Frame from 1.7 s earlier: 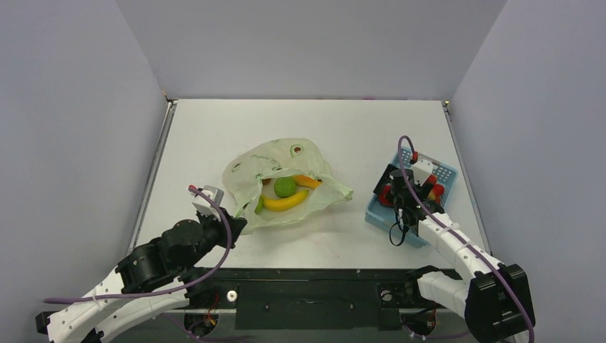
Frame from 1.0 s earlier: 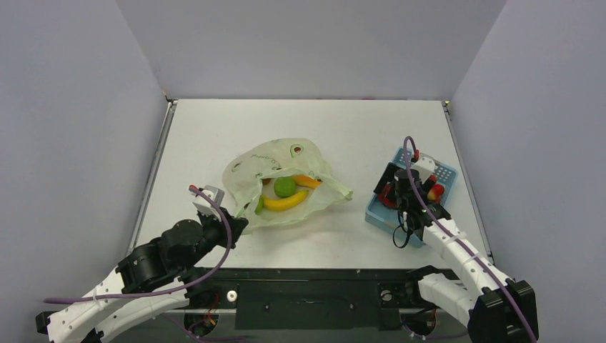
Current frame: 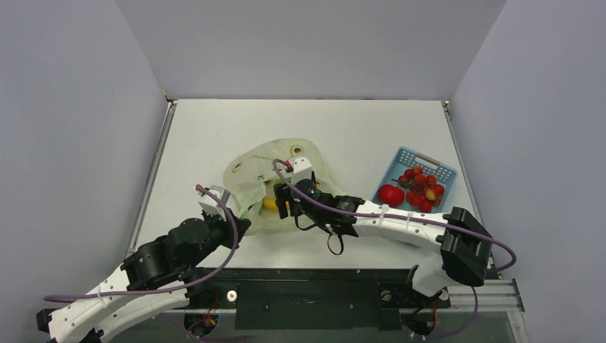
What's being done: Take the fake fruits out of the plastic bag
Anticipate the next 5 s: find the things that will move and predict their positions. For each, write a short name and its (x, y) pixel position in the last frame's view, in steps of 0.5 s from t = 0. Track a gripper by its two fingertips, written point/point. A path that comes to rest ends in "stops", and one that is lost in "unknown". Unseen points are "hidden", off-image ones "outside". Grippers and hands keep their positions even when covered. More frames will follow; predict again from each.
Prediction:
bumpy green round fruit: (285, 187) hidden hidden hidden hidden hidden (328, 180) (389, 172) (410, 200) (407, 211) (404, 215)
right gripper: (281, 216)/(277, 186) (274, 198)/(291, 181) (269, 183)/(303, 176) (271, 183)/(300, 175) (271, 180)/(297, 174) (285, 213)/(291, 194) (318, 189)/(338, 177) (378, 174)/(399, 171) (404, 202)/(422, 195) (400, 212)/(418, 205) (397, 216)/(417, 211)

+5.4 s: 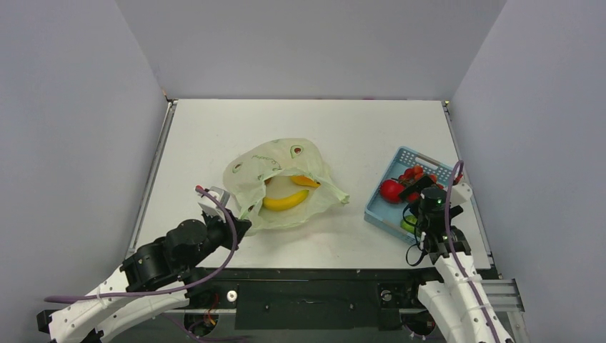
yellow banana: (285, 202) (285, 202) (285, 202) (285, 202) (284, 202) (280, 201) (279, 201) (283, 202) (282, 205) (276, 201) (301, 191)
right gripper: (401, 197)/(423, 177) (365, 189)/(379, 165) (296, 210)/(289, 188) (281, 229)/(276, 206) (276, 218)/(280, 198) (270, 212)/(278, 195) (269, 210)/(276, 194) (278, 211)/(281, 196) (274, 214)/(280, 197) (267, 211)/(276, 194) (296, 203)/(305, 188)

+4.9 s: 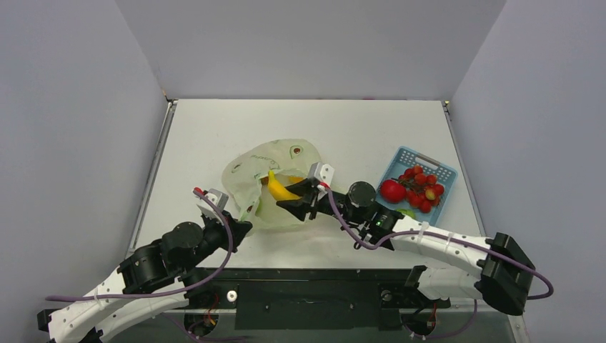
yellow banana: (285, 191) (348, 191) (399, 194) (398, 192) (400, 182) (400, 176) (400, 171) stops
right gripper: (280, 205)/(289, 188) (343, 196)/(354, 188) (393, 191)/(405, 190) (391, 187)/(405, 187) (392, 175)/(406, 176) (388, 165)/(406, 169) (366, 163)/(378, 144) (314, 198)/(325, 171) (280, 200)/(302, 191) (281, 186)/(308, 184) (286, 176)/(310, 177)

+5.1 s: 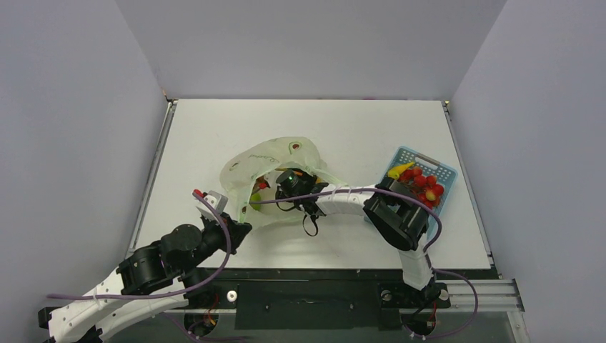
orange-yellow mango: (305, 177) hidden hidden hidden (302, 186) (390, 155) (400, 167) (390, 197) hidden hidden (384, 208)
right gripper: (287, 174)/(310, 175) (283, 172)/(304, 171) (287, 192)/(302, 178) (291, 205)/(302, 184) (301, 199)/(314, 182) (379, 165)/(400, 164) (390, 173)/(411, 171) (380, 197)/(400, 198) (359, 203)/(370, 197) (333, 201)/(329, 182) (291, 212)/(279, 190)

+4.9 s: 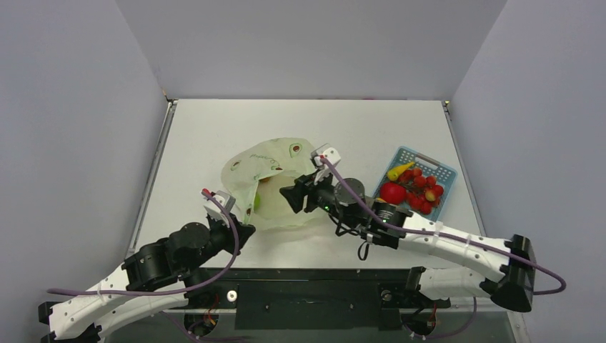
pale green plastic bag: (280, 183) (280, 183) (281, 185) (277, 187) (269, 187) (263, 186) (265, 186) (269, 185) (278, 181) (280, 190) (272, 196)
left gripper: (254, 226)/(256, 229) (256, 229)/(258, 233) (252, 235)/(254, 239) (245, 241)/(246, 245) (246, 243)/(247, 247) (248, 241)/(249, 244) (248, 240)/(249, 244) (258, 232)/(259, 236) (272, 221)/(274, 225) (258, 235)/(259, 239) (250, 249)/(251, 252)
right gripper: (294, 211)/(281, 190) (275, 217)/(272, 193) (261, 219)/(266, 194) (259, 213)/(266, 191) (252, 208)/(260, 188) (248, 206)/(256, 187) (255, 207)/(261, 187) (261, 211)/(264, 189) (273, 210)/(277, 187) (266, 221)/(271, 196) (253, 225)/(258, 202)

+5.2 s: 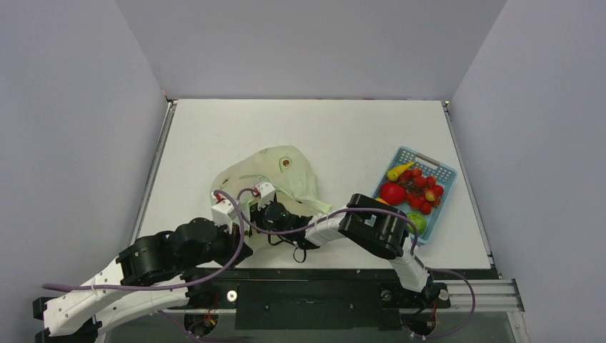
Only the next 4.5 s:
pale green plastic bag: (269, 195) (267, 194) (265, 193) (265, 193) (280, 192) (291, 193) (291, 197) (285, 196) stops
smooth green apple: hidden hidden hidden hidden hidden hidden (269, 216) (292, 200) (374, 189) (431, 190)
left gripper: (251, 250)/(252, 254) (252, 250)/(253, 254) (252, 250)/(253, 254) (251, 246)/(252, 250) (250, 243)/(251, 246) (249, 240)/(250, 243) (240, 235)/(242, 238) stops
right gripper: (250, 224)/(255, 201) (248, 220)/(254, 199) (246, 212)/(254, 193) (245, 209)/(255, 190) (264, 208)/(271, 188) (273, 219)/(277, 196) (270, 228)/(279, 206) (292, 213)/(308, 191) (367, 197)/(386, 183) (420, 194)/(440, 185)

